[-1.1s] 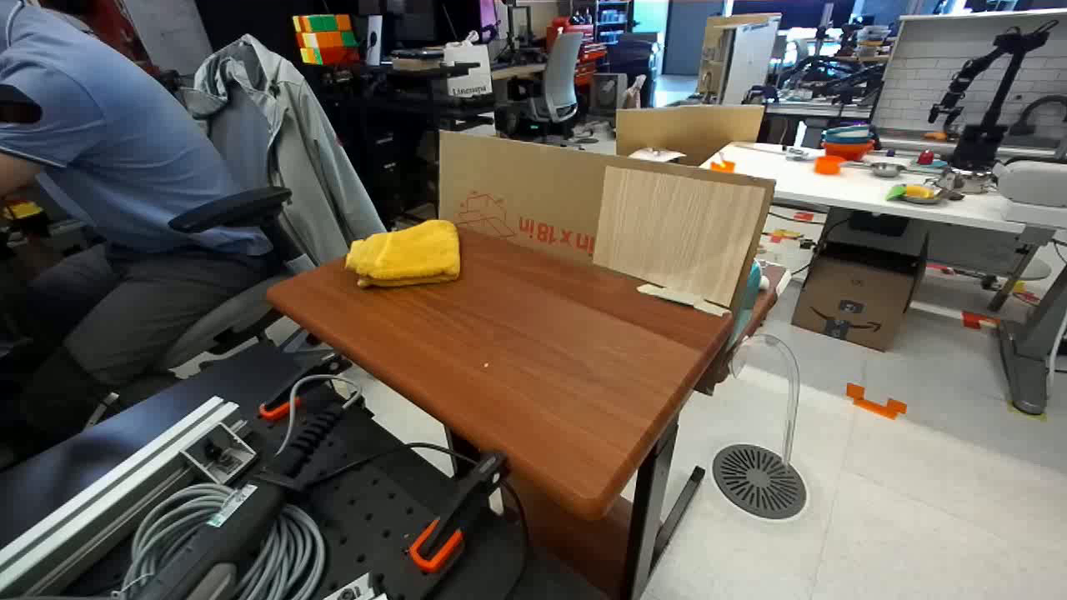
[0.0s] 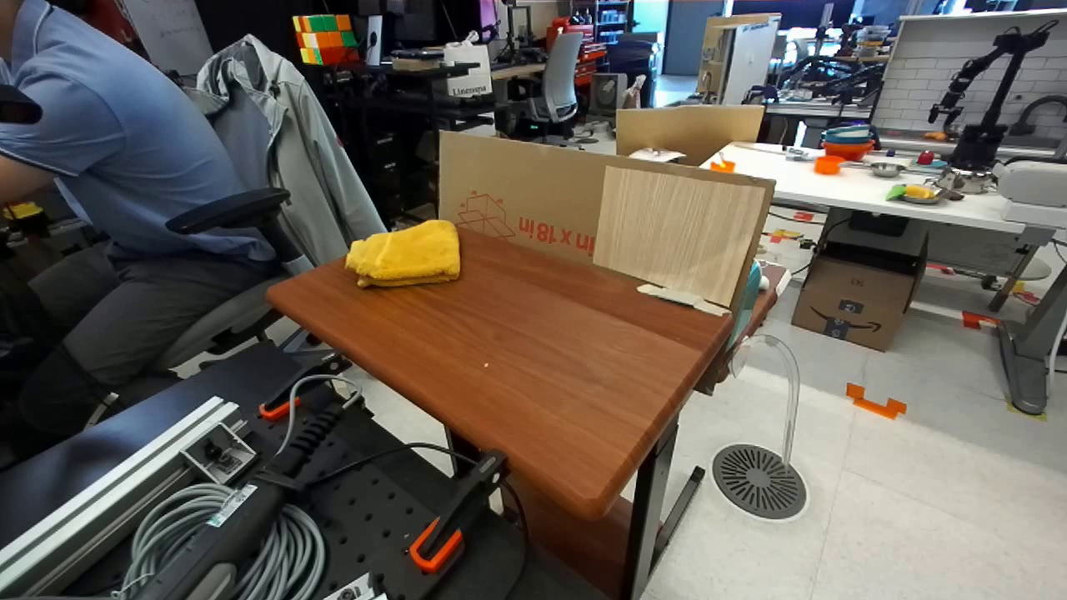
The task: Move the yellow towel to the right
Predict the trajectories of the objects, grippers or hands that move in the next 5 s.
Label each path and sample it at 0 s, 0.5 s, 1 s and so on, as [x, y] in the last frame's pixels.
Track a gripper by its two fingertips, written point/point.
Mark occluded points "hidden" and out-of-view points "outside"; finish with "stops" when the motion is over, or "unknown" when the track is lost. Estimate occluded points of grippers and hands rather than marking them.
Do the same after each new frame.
yellow towel: [405, 255] [405, 255] [405, 255] [405, 255] [405, 255] [406, 256] [407, 256] [419, 255] [435, 284] [442, 333] [491, 365]
gripper: outside [369, 38]/[307, 45] [395, 123]/[348, 132] [392, 133]/[345, 139] [378, 197]/[334, 188] [410, 237]/[376, 223] [429, 256]/[401, 245] [447, 262]/[426, 248] [460, 289]/[444, 271] [464, 350]/[454, 322] [508, 390]/[504, 349]

